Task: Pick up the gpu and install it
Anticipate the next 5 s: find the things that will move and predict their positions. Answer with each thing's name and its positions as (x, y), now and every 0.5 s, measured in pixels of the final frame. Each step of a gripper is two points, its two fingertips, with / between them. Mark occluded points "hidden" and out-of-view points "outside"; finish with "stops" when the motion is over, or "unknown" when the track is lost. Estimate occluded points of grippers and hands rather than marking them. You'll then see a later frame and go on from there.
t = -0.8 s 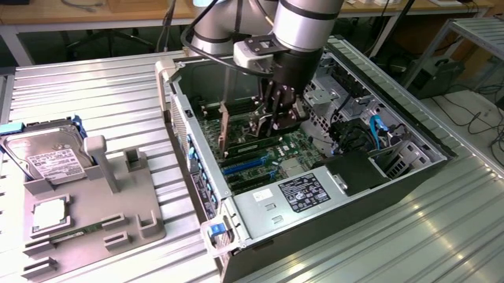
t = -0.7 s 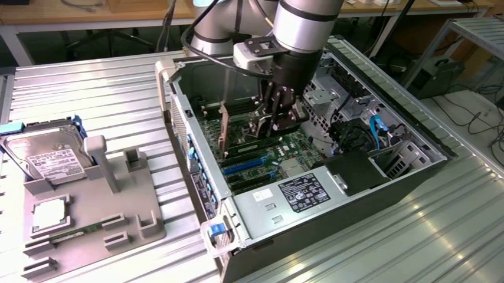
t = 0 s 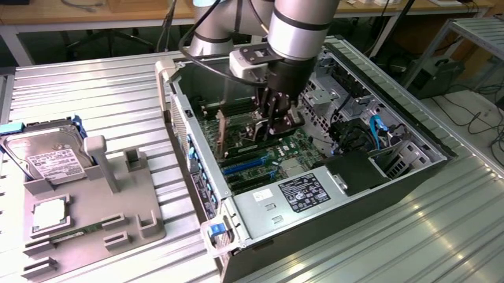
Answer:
graphics card with metal bracket: (260, 131) (257, 135) (254, 137) (253, 139) (251, 141) (250, 143) (249, 145) (248, 149) (246, 151) stops
gripper: (265, 131)/(269, 138) (262, 134)/(266, 141) (259, 136)/(263, 143) (258, 139)/(262, 146) (257, 140)/(261, 147) (255, 142)/(259, 149) (255, 145)/(259, 151) (254, 147)/(258, 154) (253, 149)/(257, 156) stops

